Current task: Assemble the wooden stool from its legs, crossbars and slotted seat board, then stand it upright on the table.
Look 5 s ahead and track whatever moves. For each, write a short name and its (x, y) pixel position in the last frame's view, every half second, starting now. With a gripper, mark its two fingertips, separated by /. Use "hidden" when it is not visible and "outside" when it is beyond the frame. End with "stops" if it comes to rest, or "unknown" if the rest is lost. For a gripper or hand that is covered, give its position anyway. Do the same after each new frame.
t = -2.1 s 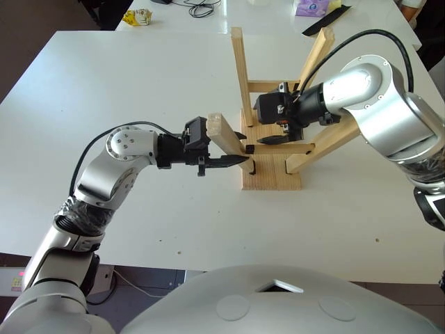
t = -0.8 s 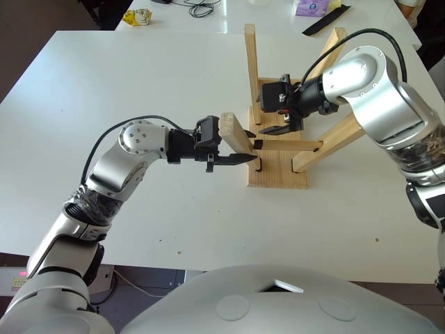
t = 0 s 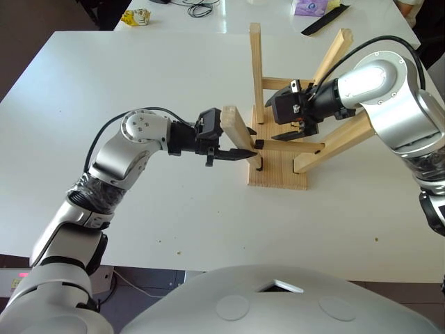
wooden stool: (287, 118) (290, 118) (290, 120) (288, 126) (286, 131) (285, 135) (286, 135) (288, 134) (289, 132) (289, 127) (288, 124)
left gripper: (258, 154)/(257, 133) (259, 151)/(259, 131) (260, 155)/(259, 135) (259, 161)/(258, 140) (259, 167)/(257, 146) (258, 172)/(256, 151) (260, 173)/(259, 152) (262, 175)/(262, 152) (265, 172)/(263, 151) (268, 166)/(265, 145) (268, 161)/(265, 141)
right gripper: (271, 138)/(265, 106) (273, 137)/(268, 106) (273, 140)/(268, 108) (270, 146)/(263, 114) (268, 152)/(259, 119) (265, 156)/(255, 122) (263, 149)/(254, 114) (262, 127)/(255, 96) (268, 78)/(276, 54) (272, 121)/(290, 77) (272, 124)/(291, 87)

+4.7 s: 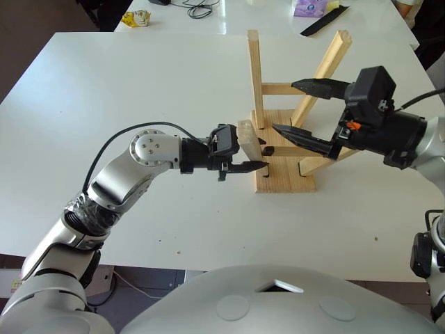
wooden stool: (289, 125) (288, 123) (288, 123) (289, 123) (289, 121) (288, 121) (287, 121) (282, 121) (276, 120) (273, 118) (269, 117)
left gripper: (269, 164)/(266, 143) (267, 160)/(265, 139) (268, 159)/(266, 138) (268, 157)/(267, 137) (269, 156)/(268, 136) (270, 156)/(268, 136) (269, 156)/(267, 136) (264, 157)/(262, 137) (260, 156)/(256, 137) (257, 154)/(253, 136) (254, 153)/(250, 135)
right gripper: (272, 125)/(291, 84) (272, 124)/(291, 88) (274, 127)/(290, 92) (277, 131)/(289, 96) (266, 111)/(287, 77) (269, 120)/(294, 90) (274, 102)/(305, 76) (357, 93)/(371, 79) (410, 94)/(413, 89) (408, 88)/(414, 84) (407, 83)/(415, 80)

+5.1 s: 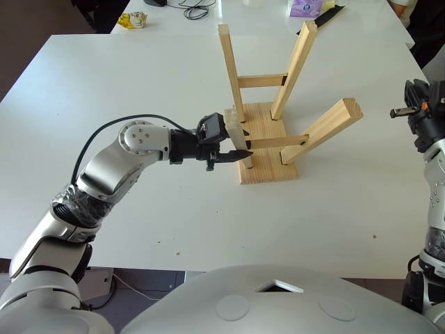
wooden stool: (268, 117) (268, 117) (267, 119) (267, 120) (267, 121) (266, 122) (267, 123) (277, 116) (290, 106) stops
left gripper: (253, 152)/(250, 134) (252, 153)/(249, 134) (246, 163)/(240, 143) (234, 153)/(223, 135) (219, 127)/(202, 110) (204, 100)/(182, 86) (218, 87)/(198, 74) (234, 104)/(216, 88) (247, 129)/(231, 110) (244, 133)/(229, 113) (238, 133)/(223, 112)
right gripper: (407, 81)/(415, 79) (355, 95)/(362, 93) (331, 103)/(338, 99) (322, 123)/(327, 119) (309, 156)/(312, 151) (295, 189)/(297, 184) (290, 197)/(291, 192) (303, 182)/(305, 176) (321, 160)/(324, 155) (317, 152)/(322, 145) (308, 156)/(318, 144)

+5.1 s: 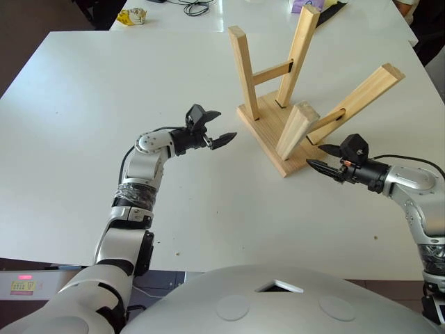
wooden stool: (293, 104) (293, 104) (293, 104) (293, 103) (293, 103) (289, 102) (270, 116) (249, 140) (239, 152) (239, 152) (236, 155)
left gripper: (237, 133)/(222, 113) (238, 134)/(222, 113) (235, 134)/(220, 115) (235, 134)/(220, 115) (235, 134)/(220, 115) (219, 122)/(202, 103) (183, 145)/(168, 126) (190, 145)/(177, 123) (198, 160)/(189, 136) (195, 174)/(188, 148) (193, 189)/(183, 164)
right gripper: (306, 160)/(318, 146) (309, 152)/(334, 136) (306, 143)/(333, 130) (300, 143)/(325, 131) (306, 136)/(325, 130) (307, 136)/(322, 130) (301, 141)/(306, 132) (286, 152)/(288, 141) (271, 163)/(279, 142) (286, 165)/(293, 142) (316, 185)/(325, 165)

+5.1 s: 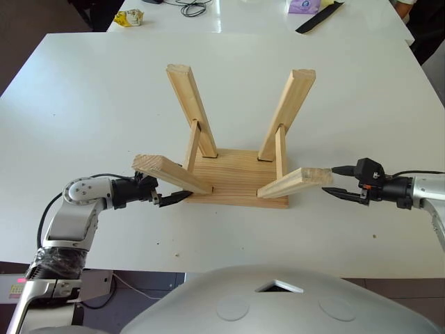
wooden stool: (235, 155) (238, 157) (240, 158) (242, 159) (242, 159) (248, 159) (250, 166) (247, 167) (247, 167) (250, 166) (238, 157)
left gripper: (193, 192)/(182, 167) (199, 203)/(184, 182) (191, 201)/(180, 185) (183, 198)/(176, 189) (188, 205)/(188, 196) (194, 205)/(193, 196) (197, 211)/(191, 202) (191, 203)/(191, 193) (191, 211)/(189, 209) (197, 212)/(195, 209) (193, 223)/(193, 220)
right gripper: (322, 189)/(331, 170) (314, 197)/(318, 188) (311, 196)/(314, 190) (307, 194)/(310, 192) (296, 197)/(298, 195) (300, 200)/(301, 198) (298, 202)/(300, 186) (303, 203)/(302, 193) (309, 205)/(310, 203) (303, 205)/(305, 202) (309, 191)/(308, 188)

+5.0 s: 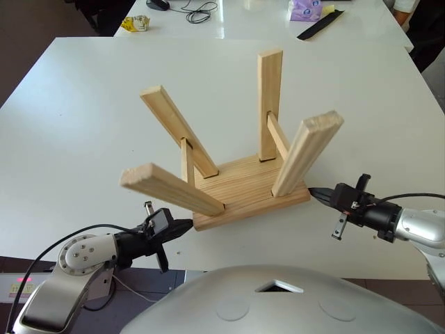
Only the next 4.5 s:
wooden stool: (238, 157) (244, 145) (242, 152) (239, 164) (237, 170) (238, 169) (239, 169) (242, 168) (245, 166) (247, 164)
left gripper: (193, 223)/(193, 220) (188, 208)/(187, 204) (183, 210)/(182, 206) (179, 216)/(177, 212) (173, 220)/(172, 214) (175, 219)/(170, 210) (185, 223)/(178, 207) (190, 227)/(184, 203) (192, 221)/(187, 200) (193, 211)/(190, 199)
right gripper: (309, 191)/(308, 188) (316, 188)/(316, 184) (317, 190)/(317, 185) (316, 193)/(317, 187) (313, 202)/(315, 190) (306, 215)/(309, 194) (298, 216)/(304, 193) (293, 218)/(299, 194) (289, 221)/(295, 199) (289, 218)/(295, 202)

